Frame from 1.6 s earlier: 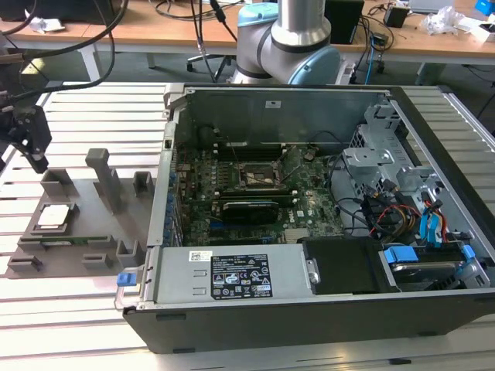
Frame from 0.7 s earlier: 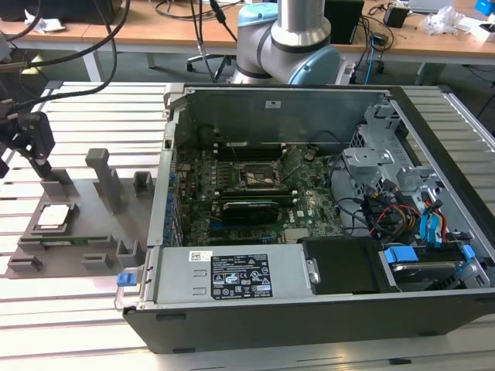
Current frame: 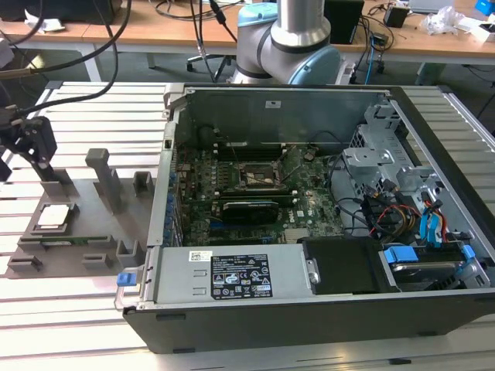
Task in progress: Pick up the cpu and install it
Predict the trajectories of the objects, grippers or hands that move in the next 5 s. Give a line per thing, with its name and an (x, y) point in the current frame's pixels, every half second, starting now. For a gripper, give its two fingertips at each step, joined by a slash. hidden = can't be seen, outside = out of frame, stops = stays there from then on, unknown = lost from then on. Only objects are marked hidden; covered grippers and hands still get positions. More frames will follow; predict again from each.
gripper: (58, 192)/(23, 192) (60, 194)/(25, 194) (61, 195)/(26, 196) (62, 197)/(27, 197) (63, 198)/(29, 199) (65, 200)/(31, 201) (66, 202)/(32, 202) (67, 203)/(33, 204) (68, 205)/(35, 205) (69, 206)/(36, 207) (70, 208)/(38, 209)

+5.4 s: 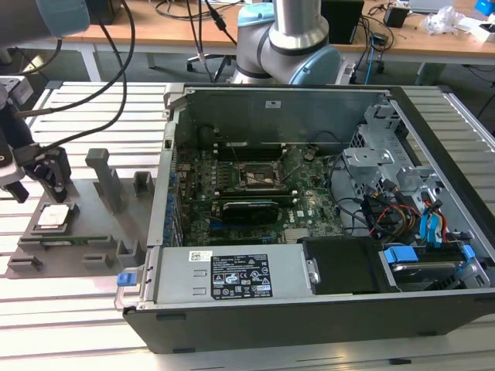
gripper: (72, 210)/(39, 210) (73, 212)/(41, 212) (74, 213)/(42, 214) (76, 215)/(44, 215) (78, 218)/(47, 218) (81, 221)/(50, 222) (82, 223)/(51, 224) stops

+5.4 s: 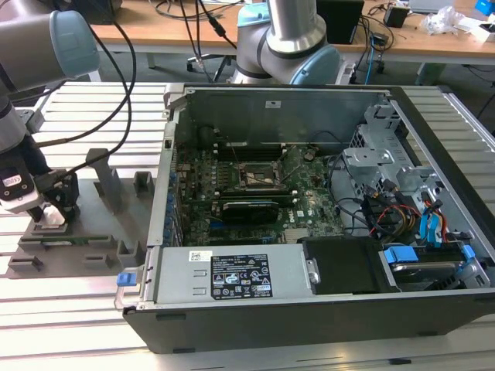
silver square CPU: (53, 216) (53, 216) (53, 216) (52, 215) (51, 213) (49, 212) (48, 210) (46, 208) (44, 205) (42, 204) (41, 202)
gripper: (78, 225)/(54, 226) (78, 225)/(54, 226) (78, 225)/(54, 226) (78, 224)/(53, 225) (77, 223)/(52, 224) (76, 222)/(51, 223) (75, 221)/(50, 222) (74, 219)/(49, 220) (72, 216)/(46, 218) (70, 215)/(45, 216) (69, 213)/(43, 214)

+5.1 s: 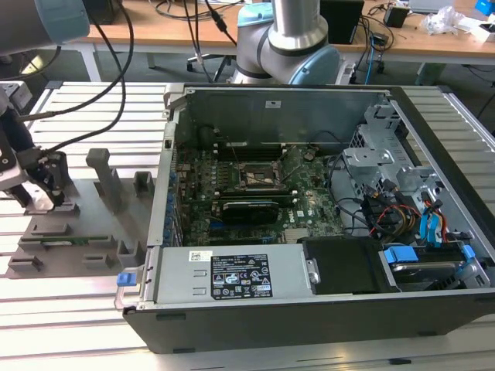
silver square CPU: (40, 202) (37, 198) (34, 196) (32, 194) (30, 192) (27, 188) (24, 186) (22, 183) (20, 180) (17, 178) (15, 175)
gripper: (68, 212)/(42, 213) (66, 210)/(40, 211) (65, 208)/(38, 209) (63, 206)/(36, 207) (61, 204)/(34, 205) (59, 201)/(32, 202) (58, 199)/(30, 201) (55, 197)/(27, 198) (53, 195)/(25, 196) (51, 193)/(22, 194) (49, 191)/(19, 192)

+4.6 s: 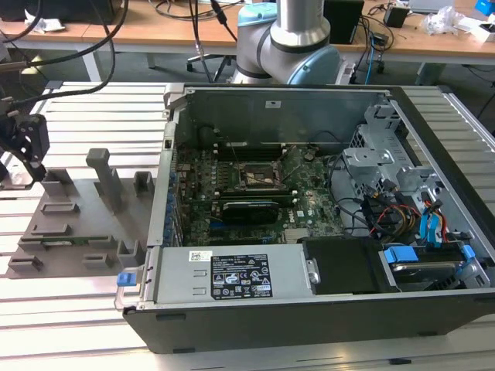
silver square CPU: (17, 177) (14, 174) (11, 171) (8, 168) (6, 165) (4, 163) (2, 160) (1, 158) (0, 156) hidden hidden
gripper: (51, 192)/(22, 194) (48, 190)/(19, 192) (46, 188)/(16, 189) (43, 185)/(13, 186) (42, 183)/(11, 185) (41, 182)/(10, 183) (38, 179)/(7, 181) (37, 178)/(5, 179) (35, 176)/(3, 177) (34, 174)/(1, 175) (31, 171)/outside

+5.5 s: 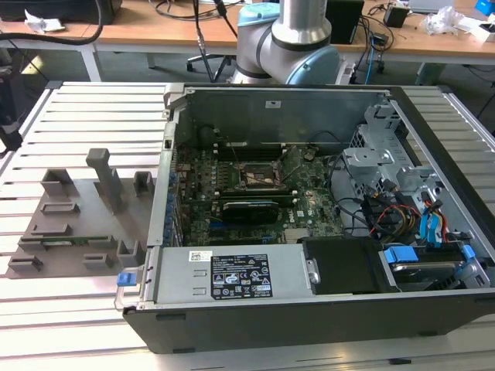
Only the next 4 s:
gripper: (29, 169)/outside (24, 163)/outside (20, 159)/outside (16, 154)/outside (12, 150)/outside (9, 146)/outside (5, 142)/outside outside (3, 128)/outside

